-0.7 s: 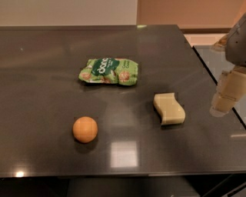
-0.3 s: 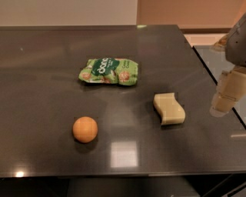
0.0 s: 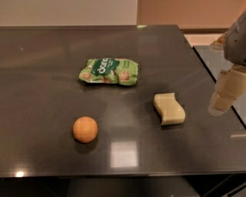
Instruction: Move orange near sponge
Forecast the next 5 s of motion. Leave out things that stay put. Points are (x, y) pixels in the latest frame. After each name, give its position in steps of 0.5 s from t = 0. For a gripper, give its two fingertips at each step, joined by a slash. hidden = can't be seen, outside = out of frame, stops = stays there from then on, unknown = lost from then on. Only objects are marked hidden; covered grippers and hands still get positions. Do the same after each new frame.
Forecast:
robot gripper: (214, 113)/(210, 48) (192, 106)/(185, 45) (170, 105)/(159, 47) (151, 111)/(135, 55) (137, 122)/(114, 66) (125, 133)/(96, 79) (115, 141)/(85, 88) (107, 148)/(75, 96) (100, 150)/(70, 104) (90, 147)/(69, 115) (85, 139)/(72, 119)

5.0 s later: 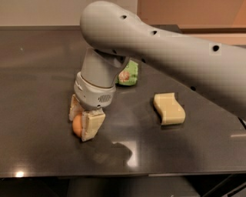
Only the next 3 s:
orange: (85, 125) (96, 113) (109, 105) (121, 99) (132, 97) (138, 96) (143, 95)
robot gripper: (85, 139)/(72, 119) (95, 126)/(85, 106) (107, 116)/(99, 97) (118, 110)/(112, 92) (129, 107)/(124, 88) (135, 106)/(130, 89) (139, 105)/(135, 88)

